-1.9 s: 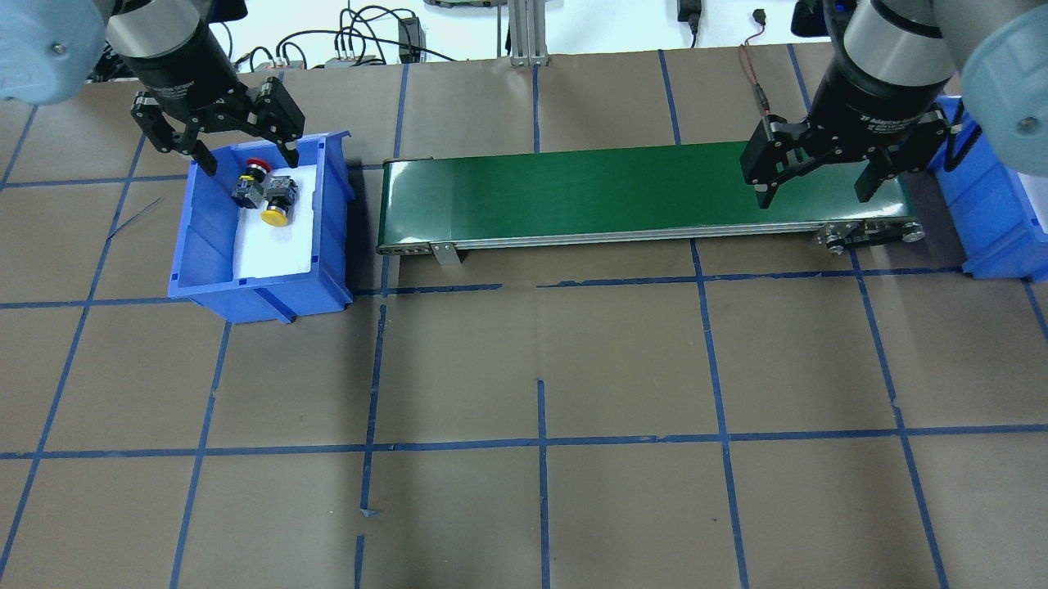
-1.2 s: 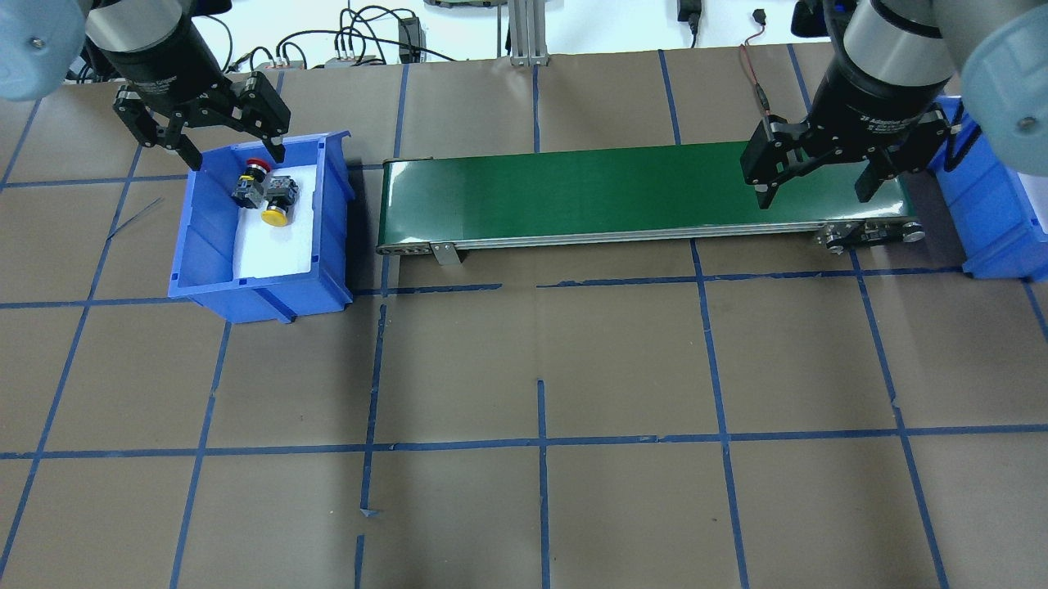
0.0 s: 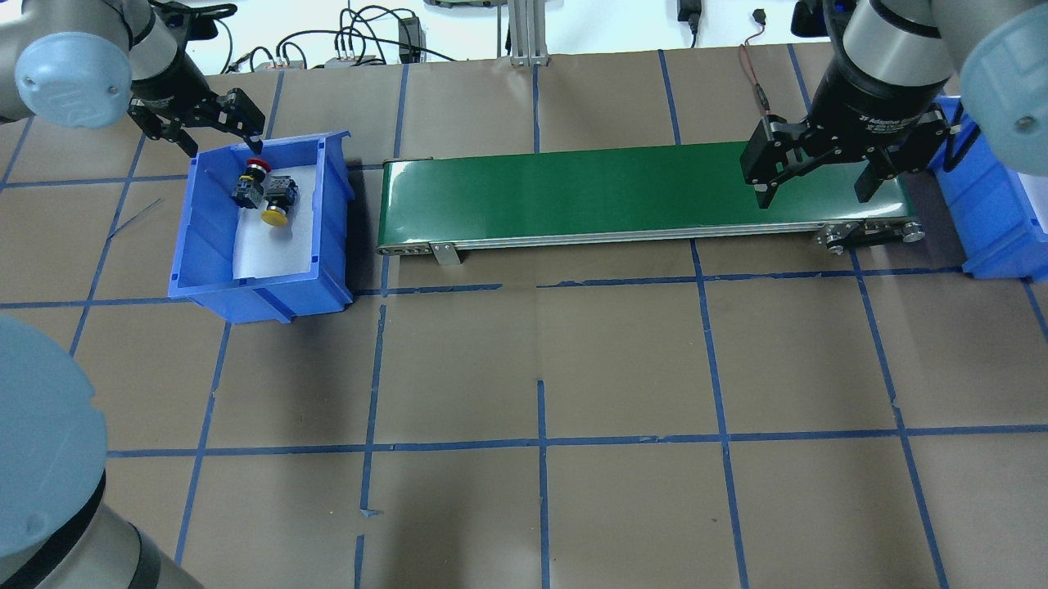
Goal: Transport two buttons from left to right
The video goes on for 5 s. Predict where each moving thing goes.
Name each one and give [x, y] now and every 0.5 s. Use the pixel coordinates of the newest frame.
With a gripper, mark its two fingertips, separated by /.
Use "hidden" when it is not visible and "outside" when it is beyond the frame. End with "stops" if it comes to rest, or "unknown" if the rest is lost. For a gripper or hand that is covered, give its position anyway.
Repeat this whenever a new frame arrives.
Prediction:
robot's left gripper: [196, 152]/[256, 149] [226, 164]/[281, 161] [244, 179]/[294, 176] [252, 185]/[299, 182] [259, 189]/[305, 187] [259, 187]/[304, 185] [261, 181]/[305, 180] [272, 182]/[315, 181] [268, 180]/[309, 180] stops
robot's right gripper: [764, 202]/[855, 197] [764, 201]/[856, 197] [765, 202]/[856, 197] [765, 201]/[856, 196] [765, 201]/[856, 196] [764, 202]/[855, 196] [763, 209]/[854, 204] [762, 213]/[853, 208] [762, 216]/[852, 211] [762, 224]/[851, 219] [761, 225]/[851, 220]

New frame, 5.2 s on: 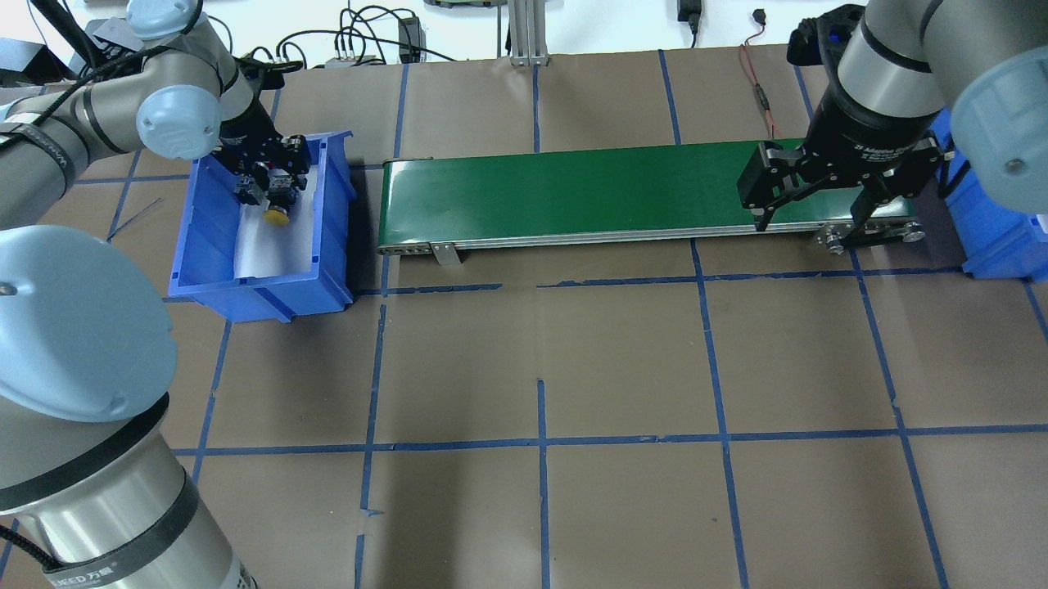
yellow push button: [278, 198] [268, 189] [257, 181] [279, 177] [331, 177] [382, 177] [418, 187] [429, 193] [440, 192] [452, 191] [462, 190]
robot's left gripper: [268, 186]/[303, 185] [271, 183]/[296, 182] [259, 168]/[283, 168] [232, 147]/[260, 147] [301, 143]/[329, 141] [376, 151]/[402, 148] [399, 162]/[427, 159] [379, 158]/[436, 152] [286, 120]/[347, 121] [230, 116]/[281, 135] [215, 118]/[248, 153]

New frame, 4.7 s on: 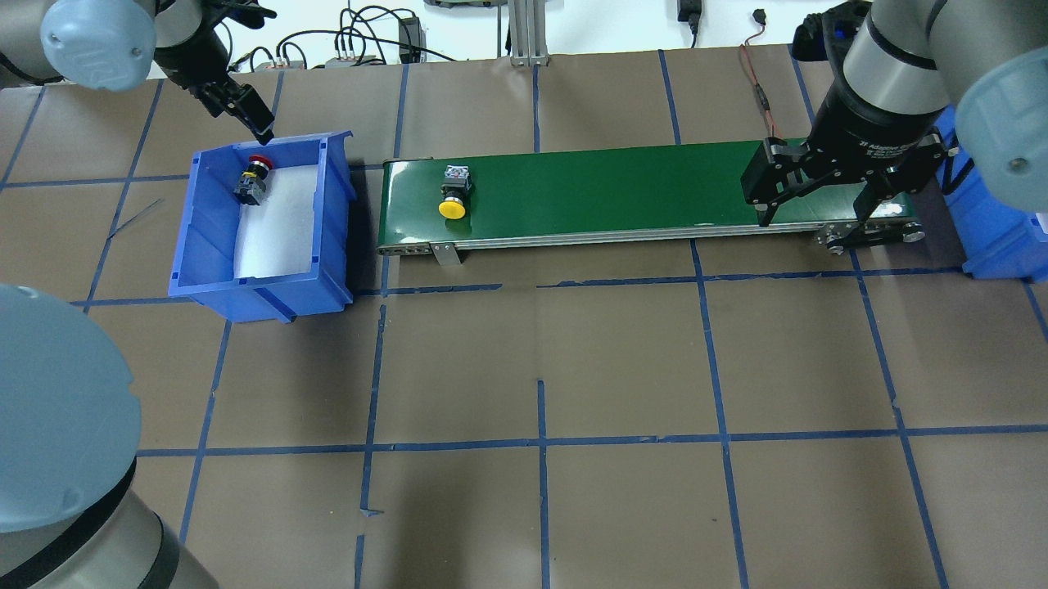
yellow push button: [455, 191] [466, 190] [475, 190] [481, 190] [491, 189] [501, 188] [512, 188] [524, 188] [532, 188] [542, 187] [551, 187]
red push button: [252, 182] [252, 182] [252, 182] [252, 182] [252, 182] [252, 182] [253, 181] [254, 180] [256, 180] [251, 172] [240, 159]
robot's left gripper: [222, 115]/[268, 139] [215, 124]/[244, 162] [229, 137]/[250, 178] [236, 144]/[257, 185] [241, 153]/[263, 193] [243, 159]/[265, 197] [243, 164]/[265, 201] [249, 170]/[266, 198] [254, 176]/[264, 193] [247, 163]/[256, 177] [235, 151]/[246, 164]
robot's right gripper: [764, 220]/[854, 215] [763, 215]/[852, 209] [761, 206]/[850, 200] [753, 201]/[839, 195] [753, 204]/[839, 198] [754, 201]/[840, 195] [754, 192]/[841, 187] [752, 193]/[838, 188] [733, 190]/[814, 188] [670, 164]/[742, 160] [619, 156]/[683, 152]

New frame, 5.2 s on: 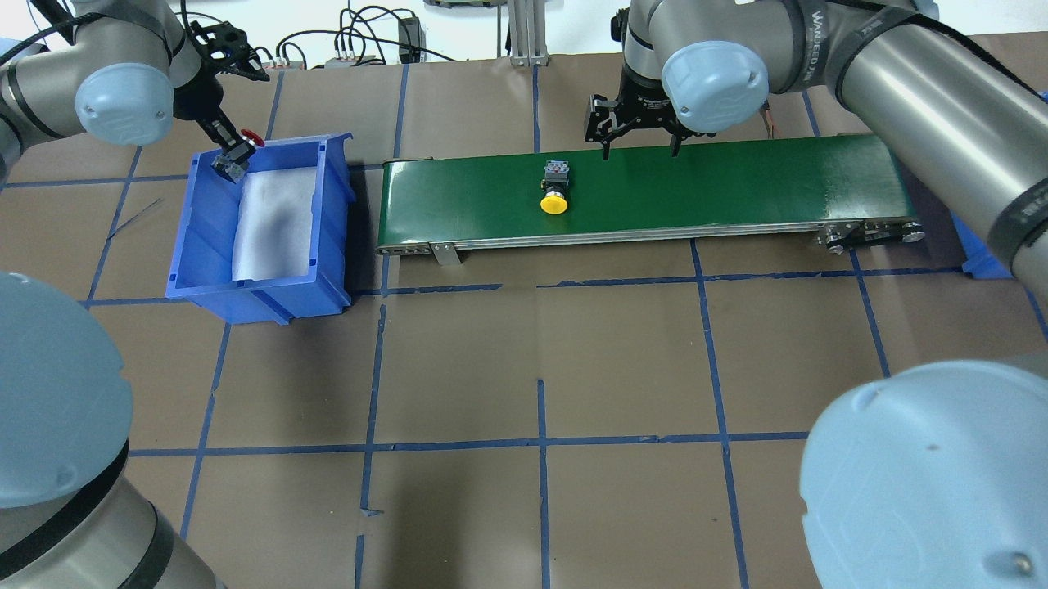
yellow push button: [555, 187] [565, 187] [575, 186] [584, 185] [595, 183] [614, 179] [723, 163] [836, 148] [964, 142] [1045, 137] hidden
red push button: [236, 154] [246, 136] [294, 130] [335, 134] [367, 147] [400, 161] [413, 171] [425, 180] [435, 180] [444, 178] [455, 178]
robot's left gripper: [230, 145]/[241, 158] [237, 126]/[252, 138] [283, 113]/[301, 124] [327, 121]/[347, 129] [362, 139]/[381, 146] [393, 150]/[411, 157] [406, 158]/[424, 164] [385, 149]/[433, 163] [347, 133]/[402, 147] [273, 139]/[336, 154] [247, 160]/[315, 175]
robot's right gripper: [607, 156]/[669, 154] [583, 161]/[643, 164] [567, 161]/[625, 164] [565, 163]/[621, 166] [571, 162]/[610, 162] [599, 156]/[620, 156] [686, 137]/[708, 134] [807, 124]/[829, 120] [940, 119]/[962, 113] outside outside

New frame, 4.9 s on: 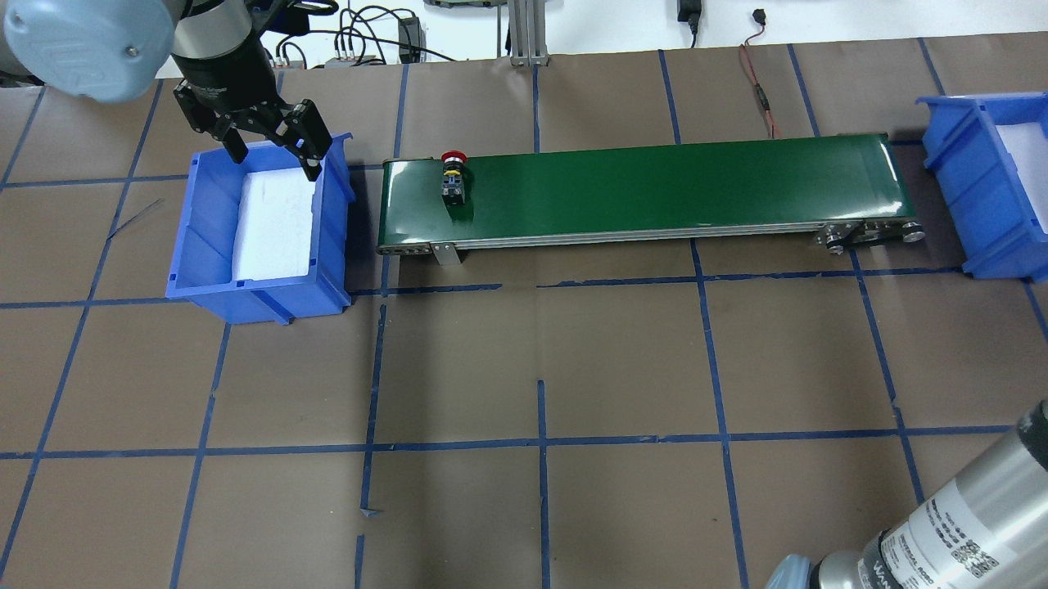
yellow push button: hidden hidden [1046, 141] [1041, 145] [1034, 150] [1026, 153] stops
red push button: [454, 178] [463, 178] [470, 177] [478, 177] [488, 177] [499, 176] [509, 175] [515, 175] [524, 175] [533, 174] [542, 173]
robot's left gripper: [246, 160]/[314, 176] [252, 180]/[323, 189] [248, 186]/[320, 193] [248, 189]/[323, 191] [247, 190]/[323, 188] [249, 192]/[324, 188] [254, 193]/[329, 188] stops
robot's right gripper: outside outside [1032, 124]/outside [1018, 127]/[1036, 121] [1008, 129]/[1026, 122] [1001, 131]/[1019, 124] [997, 130]/[1022, 121] [1004, 121]/[1040, 109] [1030, 100]/outside [987, 70]/[1027, 53] [863, 55]/[903, 42]

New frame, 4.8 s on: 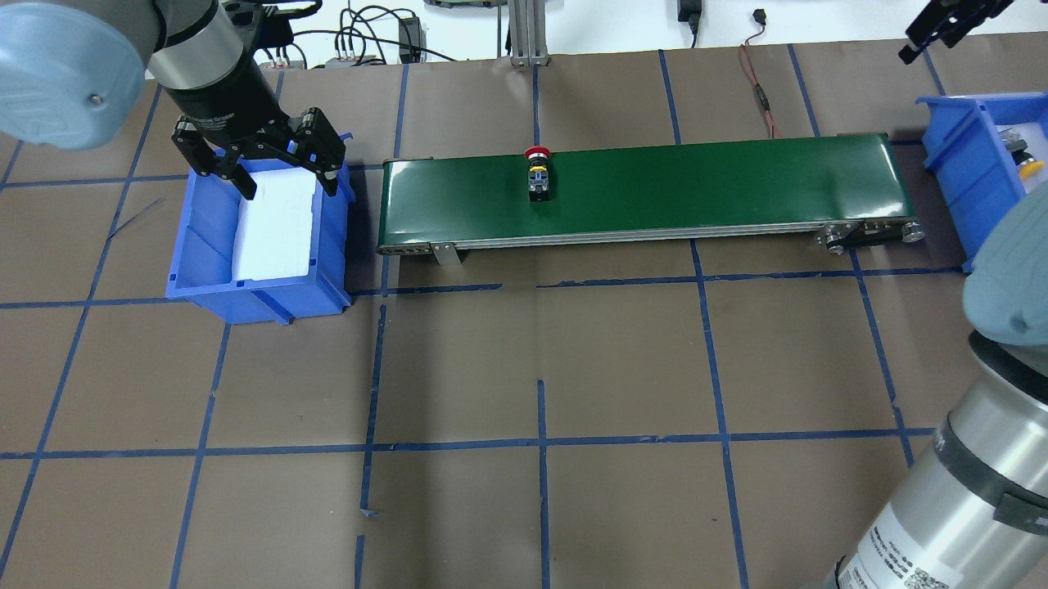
red push button: [539, 173] [546, 173] [555, 173] [564, 172] [572, 172] [581, 172] [589, 171] [597, 170] [605, 170] [612, 170] [664, 161]
robot's right gripper: [910, 57]/[950, 42] [793, 57]/[836, 47] [723, 84]/[769, 80] [666, 110]/[713, 110] [634, 143]/[681, 144] [604, 160]/[651, 161] [592, 167]/[639, 167] [592, 169]/[637, 169] [592, 170]/[635, 170] [603, 171]/[634, 171] [646, 161]/[666, 159]

